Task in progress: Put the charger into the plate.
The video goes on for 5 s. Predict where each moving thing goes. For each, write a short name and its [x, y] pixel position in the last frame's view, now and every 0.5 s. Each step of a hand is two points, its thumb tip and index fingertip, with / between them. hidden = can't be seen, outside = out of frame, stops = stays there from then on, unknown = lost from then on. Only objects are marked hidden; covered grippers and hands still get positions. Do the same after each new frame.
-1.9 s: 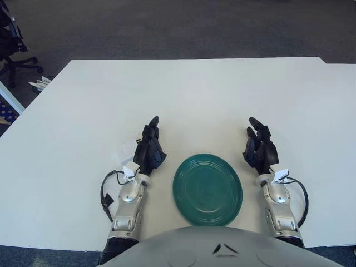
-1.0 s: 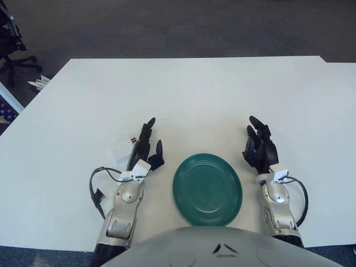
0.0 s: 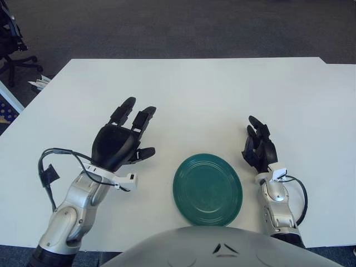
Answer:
left robot hand: [154, 151]/[155, 108] [151, 149]/[153, 106] [146, 151]/[149, 110] [141, 153]/[144, 114] [138, 155]/[141, 118] [135, 157]/[138, 122] [133, 159]/[135, 126] [131, 159]/[132, 129] [130, 159]/[132, 131] [131, 156]/[132, 130] [132, 153]/[132, 129]
right robot hand: [250, 137]/[250, 116] [250, 136]/[249, 116] [250, 136]/[249, 115] [250, 136]/[249, 115] [250, 136]/[249, 115] [251, 135]/[250, 115] [251, 135]/[250, 115] [252, 135]/[250, 115] [254, 135]/[252, 116] stops

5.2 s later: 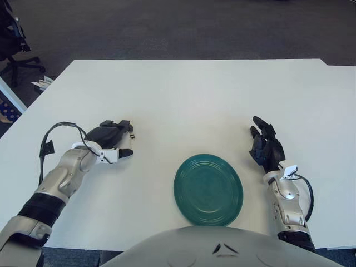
white charger: [120, 143] [113, 136] [111, 132] [111, 131] [111, 131] [111, 131] [113, 132] [120, 128] [128, 124] [137, 123] [152, 131]
left robot hand: [133, 152]/[132, 129] [131, 145]/[128, 125] [125, 142]/[125, 122] [122, 142]/[126, 122] [121, 142]/[126, 122] [121, 142]/[126, 122] [125, 144]/[129, 125] [133, 141]/[138, 122] [141, 138]/[149, 121] [148, 137]/[158, 122] [161, 145]/[173, 133]
right robot hand: [258, 136]/[254, 117] [264, 135]/[260, 116] [266, 134]/[263, 115] [271, 131]/[266, 115] stops

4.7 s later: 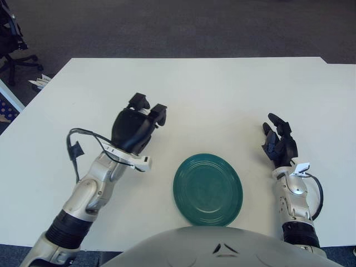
white charger: [140, 122] [160, 136] [180, 150] [190, 162] [193, 169] [195, 173] [195, 181] [194, 190] [196, 196] [207, 197] [208, 199]
left robot hand: [150, 137]/[162, 123] [169, 151]/[180, 140] [188, 164]/[199, 157] [197, 177]/[208, 171] [196, 187]/[211, 179] [192, 195]/[215, 180] [192, 206]/[216, 189] [193, 218]/[216, 202] [195, 225]/[221, 209] [221, 214]/[240, 181] [222, 210]/[245, 170]
right robot hand: [271, 131]/[269, 114] [271, 131]/[268, 114] [270, 132]/[267, 115] [268, 132]/[266, 115] [266, 132]/[263, 115] [264, 132]/[262, 115] [262, 132]/[260, 115] [260, 132]/[258, 115] [259, 131]/[257, 115] [256, 130]/[255, 113] [253, 129]/[251, 114]

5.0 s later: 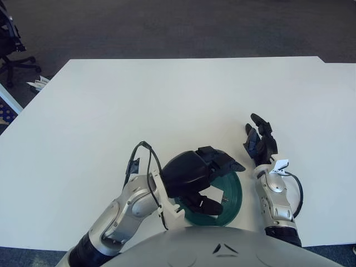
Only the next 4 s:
left robot hand: [222, 210]/[245, 170] [212, 180]/[226, 137] [186, 167]/[194, 134] [161, 154]/[162, 130] [144, 148]/[143, 130] [143, 153]/[145, 132] [147, 156]/[151, 134] [149, 159]/[154, 135] [150, 160]/[155, 136]
right robot hand: [253, 129]/[251, 114] [249, 130]/[248, 113] [249, 132]/[247, 115] [249, 134]/[246, 116] [249, 138]/[247, 120] [251, 147]/[247, 127] [252, 155]/[247, 133] stops

